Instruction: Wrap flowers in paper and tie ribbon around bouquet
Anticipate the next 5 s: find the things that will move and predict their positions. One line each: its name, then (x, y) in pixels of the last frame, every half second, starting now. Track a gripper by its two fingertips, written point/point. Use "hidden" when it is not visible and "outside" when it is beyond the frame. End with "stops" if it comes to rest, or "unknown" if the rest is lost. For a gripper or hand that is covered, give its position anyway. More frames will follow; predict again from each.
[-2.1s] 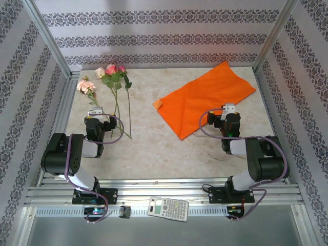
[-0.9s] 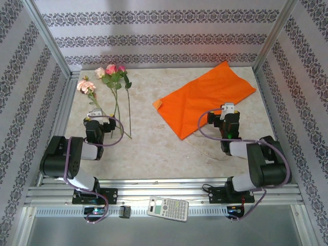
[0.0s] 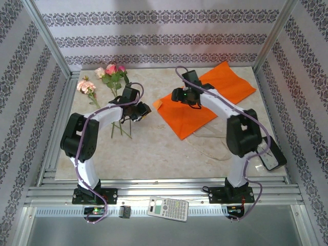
orange wrapping paper: (203, 100) (203, 100) (201, 100) (198, 101) (189, 103) (195, 104) (204, 104) (195, 105) (190, 107) (188, 109) (186, 114)
beige ribbon: (220, 144) (220, 144) (220, 144) (219, 144) (214, 144) (214, 144) hidden hidden (206, 145) (206, 146) (209, 148)
robot's left gripper: (146, 115)/(149, 112) (148, 115)/(150, 113) (147, 116)/(150, 113) (148, 114)/(151, 111) (164, 111)/(165, 110) (157, 107)/(157, 107) (152, 104)/(152, 104) (173, 119)/(176, 116) (165, 124)/(166, 123) (165, 124)/(166, 123) (164, 129)/(164, 128)
robot's right gripper: (175, 97)/(185, 100) (157, 105)/(163, 107) (157, 104)/(159, 105) (158, 96)/(158, 96) (172, 101)/(172, 101) (198, 134)/(199, 134) (210, 163)/(210, 163) (197, 160)/(197, 160) (198, 149)/(207, 153) (213, 148)/(216, 153) (233, 154)/(233, 154)

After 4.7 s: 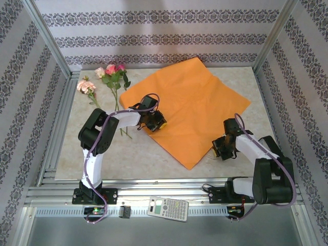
orange wrapping paper: (187, 110) (186, 116) (186, 121) (185, 124) stops
peach flower with bud: (102, 106) (102, 106) (102, 106) (102, 106) (102, 106) (102, 106) (100, 107) (101, 101) (99, 99) (120, 92) (173, 92)
beige ribbon: (206, 146) (211, 150) (214, 152) stops
robot's left gripper: (164, 125)/(165, 124) (163, 133)/(163, 132) (166, 138)/(167, 137) (164, 143)/(166, 141) (119, 110)/(125, 103) (101, 114)/(108, 111) (102, 115)/(103, 115) (100, 105)/(100, 105) (95, 108)/(95, 108) (111, 105)/(111, 105) (176, 97)/(176, 97)
robot's right gripper: (215, 153)/(215, 153) (238, 147)/(239, 151) (197, 123)/(203, 127) (184, 130)/(189, 133) (186, 132)/(190, 135) (186, 132)/(190, 135) (186, 132)/(190, 135) (186, 132)/(190, 135) (185, 132)/(190, 135) (183, 131)/(190, 136) (197, 118)/(201, 123)

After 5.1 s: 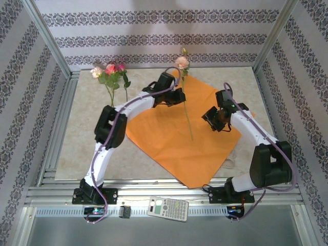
orange wrapping paper: (186, 126) (186, 126) (186, 126) (173, 128) (174, 129) stops
peach flower with bud: (184, 92) (196, 104) (195, 104) (185, 106) (187, 106) stops
magenta rose: (126, 97) (126, 97) (126, 97) (126, 97) (126, 97) (126, 97) (126, 97) (126, 97) (124, 96) (118, 87) (129, 78)
beige ribbon: (214, 153) (214, 153) (214, 153) (206, 155) stops
robot's left gripper: (185, 99)/(185, 99) (190, 108)/(197, 105) (173, 118)/(176, 115) (154, 122)/(155, 120) (157, 123)/(158, 121) (135, 101)/(139, 96) (114, 104)/(119, 102) (122, 96)/(129, 94) (124, 92)/(125, 92) (116, 81)/(116, 81) (108, 57)/(108, 57)
robot's right gripper: (204, 120)/(208, 125) (208, 126)/(213, 131) (203, 124)/(208, 129) (188, 122)/(194, 126) (183, 124)/(188, 128) (188, 126)/(194, 130) stops

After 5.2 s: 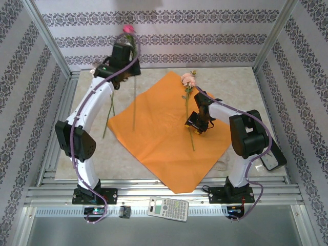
magenta rose: (134, 74) (169, 111) (178, 114) (180, 111) stops
cream rose: (109, 98) (109, 98) (109, 98) (109, 98) (109, 98) (109, 98) (108, 98) (106, 98) (105, 99) (101, 93) (96, 84)
robot's left gripper: (135, 67)/(135, 67) (174, 107)/(175, 107) (180, 97)/(180, 97) (167, 95)/(176, 91) (103, 97)/(109, 95) (105, 96)/(109, 94) (106, 95)/(109, 94) (103, 96)/(106, 95) (104, 98)/(109, 96) (107, 98)/(107, 98) (98, 88)/(98, 88)

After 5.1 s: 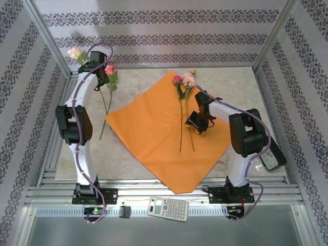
cream rose: (95, 83) (130, 79) (161, 99) (173, 110) (174, 106) stops
coral pink rose: (109, 99) (109, 99) (109, 99) (109, 99) (109, 99) (109, 99) (109, 99) (106, 101) (100, 92) (150, 90) (171, 97)
robot's left gripper: (97, 83)/(97, 83) (107, 69)/(107, 69) (175, 103)/(175, 103) (174, 107)/(174, 107) (169, 102)/(177, 99) (126, 87)/(134, 85) (108, 103)/(116, 102) (110, 99)/(110, 99) (99, 90)/(99, 90) (153, 84)/(153, 84) (173, 95)/(173, 95)
robot's right gripper: (188, 127)/(194, 131) (188, 127)/(194, 131) (187, 127)/(194, 131) (187, 127)/(194, 131) (187, 127)/(194, 131) (187, 127)/(194, 131) (187, 126)/(194, 131) (186, 125)/(193, 130) (186, 125)/(193, 130) (185, 124)/(193, 130) (184, 121)/(192, 127)

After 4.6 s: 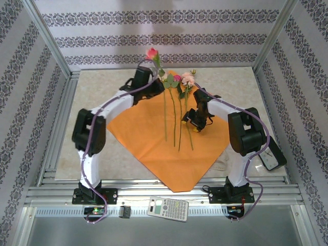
orange wrapping paper: (171, 129) (171, 129) (171, 129) (171, 129) (163, 127) (159, 126) (160, 127) (160, 126) (161, 125) (162, 122) (162, 120)
peach flower with bud: (187, 107) (187, 107) (187, 107) (187, 107) (176, 103) (171, 102) (171, 103) (171, 102) (172, 100) stops
magenta rose: (180, 111) (180, 111) (180, 111) (180, 111) (169, 106) (165, 105) (165, 105) (165, 104) stops
cream rose: (172, 106) (172, 106) (172, 106) (172, 106) (160, 102) (155, 101) (155, 101) (156, 101) stops
coral pink rose: (162, 91) (174, 98) (175, 100) (175, 100) (164, 97) (159, 96) stops
beige ribbon: (208, 155) (208, 155) (208, 155) (208, 155) (200, 152) (197, 151) stops
robot's left gripper: (162, 88)/(162, 88) (174, 94)/(174, 94) (169, 97)/(174, 95) (158, 114)/(159, 113) (142, 109)/(142, 109) (141, 110)/(142, 109) (149, 115)/(151, 113) (153, 126)/(154, 125) (153, 125)/(155, 124) (144, 120)/(151, 116) (126, 147)/(134, 138)
robot's right gripper: (184, 123)/(193, 129) (183, 120)/(192, 127) (188, 117)/(196, 123) (202, 117)/(207, 122) (185, 111)/(192, 116) (197, 105)/(204, 112) (190, 146)/(197, 154) (186, 152)/(194, 159) (189, 151)/(189, 151) (189, 143)/(189, 143) (185, 131)/(185, 131)

